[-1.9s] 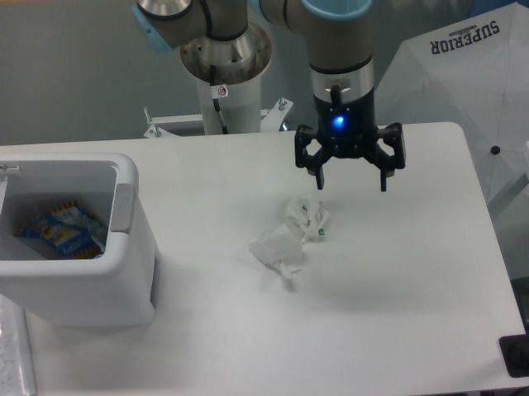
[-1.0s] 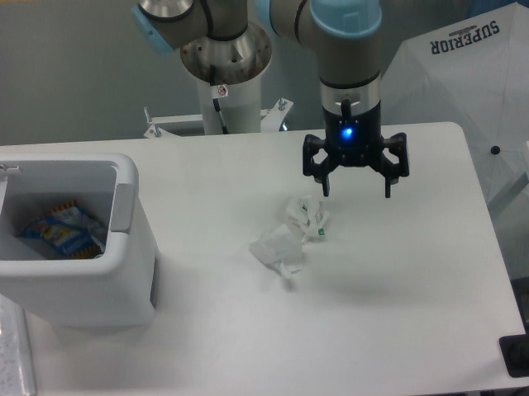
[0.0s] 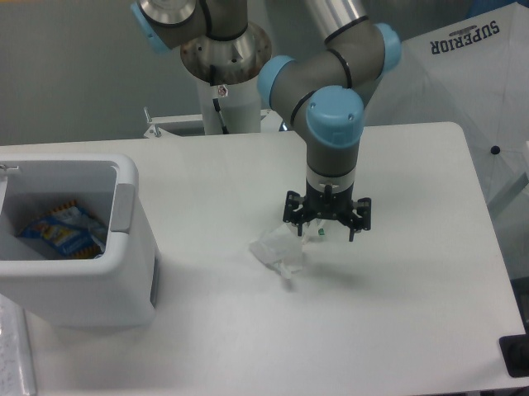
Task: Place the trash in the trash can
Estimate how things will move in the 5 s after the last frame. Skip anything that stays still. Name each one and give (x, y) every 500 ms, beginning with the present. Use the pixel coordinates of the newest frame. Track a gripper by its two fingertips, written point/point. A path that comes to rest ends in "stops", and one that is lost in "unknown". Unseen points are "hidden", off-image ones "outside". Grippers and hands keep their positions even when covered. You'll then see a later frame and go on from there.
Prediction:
white tissue: (278, 251) (278, 251) (278, 251) (278, 251) (278, 251) (278, 251) (276, 252) (270, 252) (272, 252) (276, 254) (300, 272)
gripper: (350, 238)/(304, 233) (325, 239)/(280, 235) (309, 237)/(265, 239) (304, 240)/(261, 241) (306, 244)/(263, 245) (306, 244)/(263, 245) (300, 246)/(262, 246) (295, 247)/(266, 248) (286, 249)/(273, 249) (281, 249)/(281, 249) (303, 259)/(303, 259)

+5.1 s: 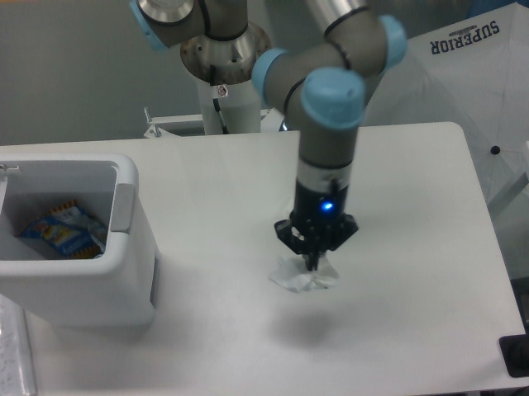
white tissue: (303, 274) (298, 256) (178, 219) (84, 209) (58, 217) (76, 240) (83, 255) stops
gripper: (311, 263)/(311, 263) (312, 241)/(312, 241) (205, 195)/(205, 195) (75, 195)/(75, 195) (57, 207)/(57, 207) (72, 218)/(35, 200) (115, 211)/(63, 193) (332, 201)/(274, 209) (391, 198)/(349, 219) (357, 217)/(316, 230) (335, 221)/(295, 234)

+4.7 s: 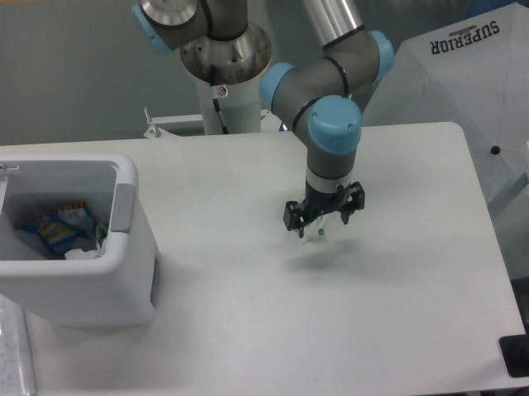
crumpled white-green wrapper: (308, 218) (308, 218) (308, 218) (308, 218) (308, 218) (308, 218) (309, 219) (312, 221) (338, 250) (341, 240) (277, 205)
gripper: (341, 222)/(300, 233) (332, 216)/(293, 230) (330, 217)/(292, 231) (330, 216)/(292, 230) (332, 217)/(295, 231) (330, 219)/(296, 231) (321, 227)/(310, 231) (316, 228)/(316, 228) (341, 265)/(341, 265) (361, 267)/(361, 267) (307, 217)/(304, 217)

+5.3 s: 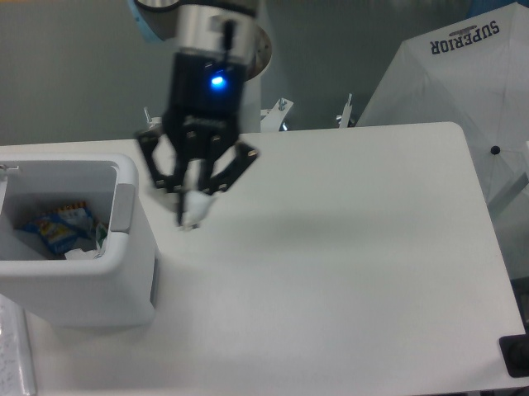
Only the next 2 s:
crumpled white-green wrapper: (182, 200) (75, 224) (23, 213) (50, 250) (50, 250)
gripper: (193, 221)/(186, 220) (75, 246)/(68, 244) (30, 235)/(10, 229) (51, 219)/outside (250, 232)/(183, 235)

